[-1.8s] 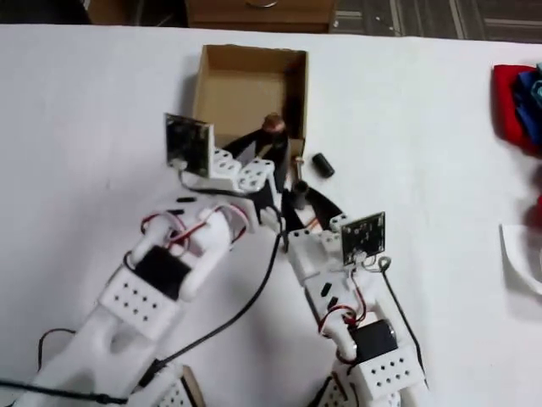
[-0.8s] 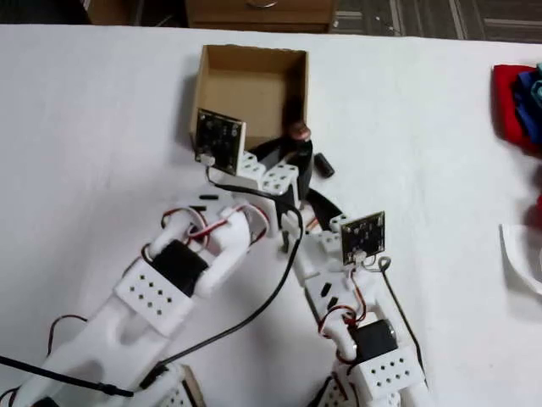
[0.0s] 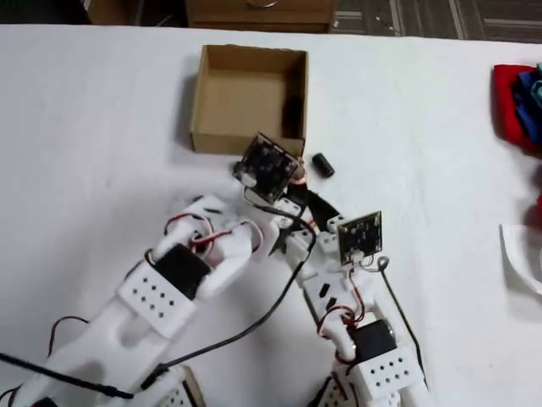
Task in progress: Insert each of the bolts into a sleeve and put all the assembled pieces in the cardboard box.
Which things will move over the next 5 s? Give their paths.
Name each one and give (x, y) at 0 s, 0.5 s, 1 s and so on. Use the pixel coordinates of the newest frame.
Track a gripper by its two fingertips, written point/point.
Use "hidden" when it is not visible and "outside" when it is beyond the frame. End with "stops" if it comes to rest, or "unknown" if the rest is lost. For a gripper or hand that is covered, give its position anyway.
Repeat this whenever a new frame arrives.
copper bolt: (296, 182) (306, 186) (329, 151) (302, 103) hidden (278, 92) (277, 92) (274, 94) (274, 100) hidden hidden
black sleeve: (297, 193) (305, 190) (327, 155) (302, 105) hidden hidden hidden hidden hidden hidden hidden
left gripper: (286, 179)/(300, 188) (247, 186)/(266, 203) (132, 196)/(153, 203) (107, 214)/(125, 219) (102, 222)/(120, 226) (102, 222)/(120, 226) (101, 222)/(119, 225) (96, 219)/(114, 222) stops
right gripper: (288, 196)/(307, 192) (295, 189)/(316, 186) (316, 151)/(338, 149) (290, 104)/(310, 101) (275, 96)/(294, 93) (270, 97)/(289, 93) (269, 97)/(288, 93) (266, 99)/(285, 96) (267, 107)/(286, 103) (268, 114)/(287, 111) (269, 119)/(290, 115)

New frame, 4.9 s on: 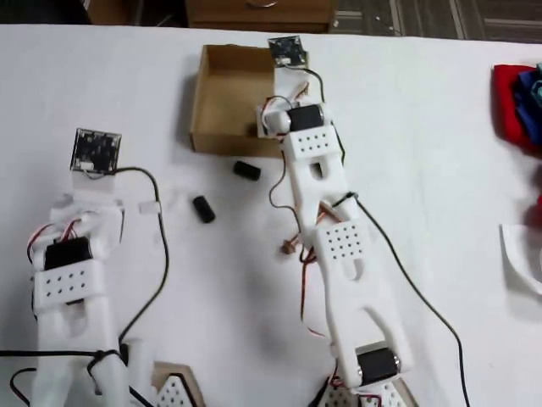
left gripper: (91, 218)/(109, 220) (94, 223)/(112, 225) (96, 222)/(113, 225) (99, 200)/(114, 203) (104, 182)/(113, 182) (97, 196)/(108, 198) (90, 210)/(102, 214) (71, 220)/(83, 223) (44, 227)/(56, 228) (23, 234)/(34, 233) (20, 235)/(31, 234)
right gripper: (268, 120)/(288, 116) (274, 115)/(297, 112) (288, 107)/(313, 105) (317, 95)/(343, 96) (290, 131)/(320, 130) (289, 172)/(318, 168) (288, 213)/(317, 205) (265, 226)/(292, 216) (227, 221)/(252, 207) (196, 216)/(219, 201) (194, 219)/(219, 201)

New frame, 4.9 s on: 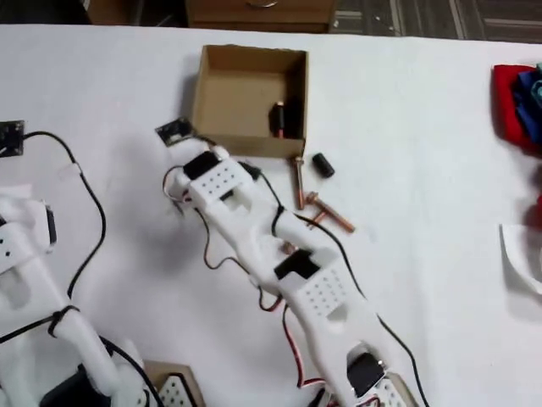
copper bolt: (305, 231) (305, 231) (305, 231) (305, 231) (305, 231) (305, 231) (305, 231) (306, 234) (266, 234) (212, 225) (198, 222)
left gripper: (21, 235)/(32, 234) (15, 234)/(26, 232) (17, 234)/(28, 233) (17, 234)/(28, 233) (38, 231)/(50, 232) (152, 230)/(165, 237) (265, 228)/(279, 242) (289, 237)/(297, 251) (246, 234)/(251, 246) (187, 221)/(189, 232) (171, 215)/(176, 224)
right gripper: (194, 216)/(218, 199) (196, 231)/(223, 208) (208, 239)/(227, 219) (208, 237)/(224, 223) (249, 187)/(267, 181) (338, 230)/(355, 229) (426, 272)/(444, 277) (444, 281)/(462, 287) (444, 281)/(462, 287) (440, 279)/(458, 285) (427, 269)/(445, 274)

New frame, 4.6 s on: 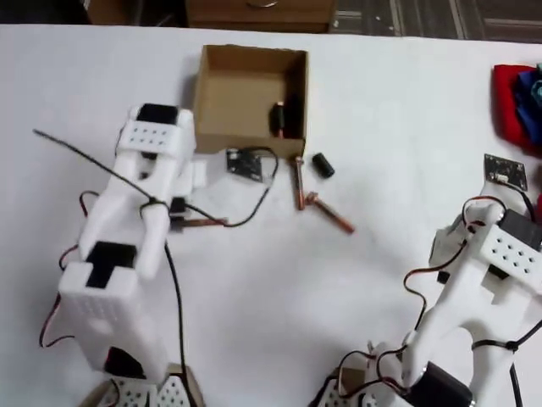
copper bolt: (202, 223) (197, 222) (193, 220) (191, 220) (191, 220) (191, 222) (189, 221) (187, 220) (190, 214) (191, 215) hidden
left gripper: (175, 218)/(176, 229) (170, 214)/(176, 223) (164, 209)/(175, 217) (164, 207)/(182, 210) (171, 208)/(202, 202) (173, 225)/(203, 213) (179, 220)/(204, 218) (185, 210)/(207, 220) (192, 198)/(212, 209) (194, 193)/(211, 204) (188, 173)/(199, 180)
right gripper: (440, 278)/(457, 284) (424, 267)/(442, 272) (408, 255)/(427, 259) (396, 248)/(416, 251) (390, 246)/(409, 248) (389, 246)/(408, 248) (389, 246)/(408, 248) (389, 246)/(408, 248) (389, 246)/(408, 248) (389, 244)/(409, 245) (376, 227)/(396, 227)

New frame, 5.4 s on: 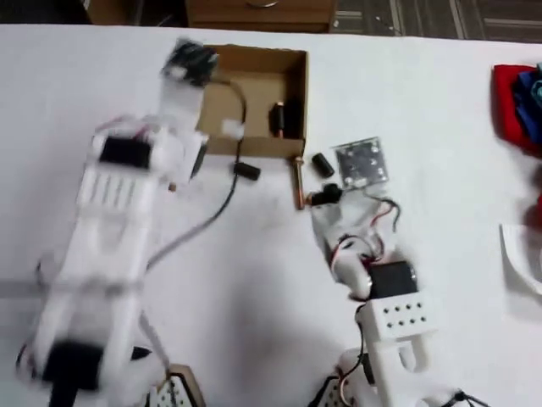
copper bolt: (175, 171) (193, 129) (210, 121) (227, 121) (245, 121) (249, 127) (252, 140) (255, 155) (258, 168) (258, 174) (287, 161)
black sleeve: (331, 192) (278, 180) (266, 178) (264, 179) (262, 179) (260, 180) hidden hidden hidden (257, 181) (287, 166)
left gripper: (169, 159)/(184, 165) (187, 120)/(207, 123) (204, 111)/(225, 114) (221, 111)/(242, 114) (237, 110)/(258, 114) (240, 117)/(262, 121) (243, 130)/(264, 135) (246, 145)/(266, 150) (238, 156)/(260, 161) (182, 155)/(217, 155) (124, 175)/(162, 171)
right gripper: (318, 198)/(339, 192) (267, 180)/(286, 173) (255, 178)/(274, 171) (253, 180)/(272, 172) (251, 183)/(270, 174) (249, 185)/(267, 175) (248, 183)/(267, 173) (249, 180)/(268, 172) (249, 178)/(268, 170) (248, 177)/(268, 170) (277, 164)/(297, 160)

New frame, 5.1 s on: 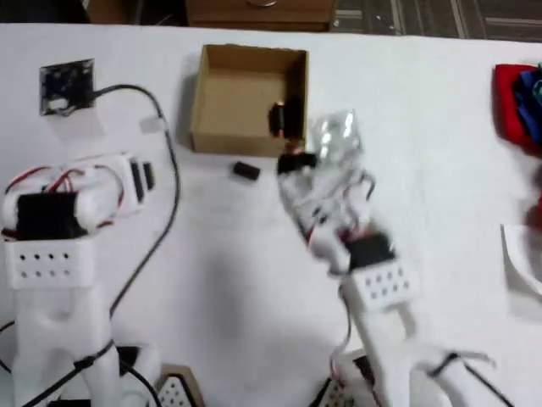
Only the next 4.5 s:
copper bolt: (294, 158) (287, 95) hidden hidden hidden hidden hidden hidden hidden (273, 121)
black sleeve: (294, 162) hidden hidden hidden hidden hidden hidden hidden hidden (273, 118)
left gripper: (113, 181)/(150, 176) (99, 209)/(134, 206) (83, 233)/(116, 228) (77, 242)/(109, 237) (78, 244)/(110, 239) (78, 244)/(110, 239) (78, 244)/(110, 239) (79, 245)/(111, 240) (81, 247)/(113, 242) (89, 257)/(119, 252)
right gripper: (284, 161)/(305, 157) (279, 100)/(298, 96) (264, 88)/(283, 83) (258, 103)/(277, 98) (257, 109)/(276, 104) (257, 113)/(277, 107) (257, 118)/(279, 112) (259, 124)/(282, 117) (263, 132)/(285, 123) (229, 183)/(246, 167)

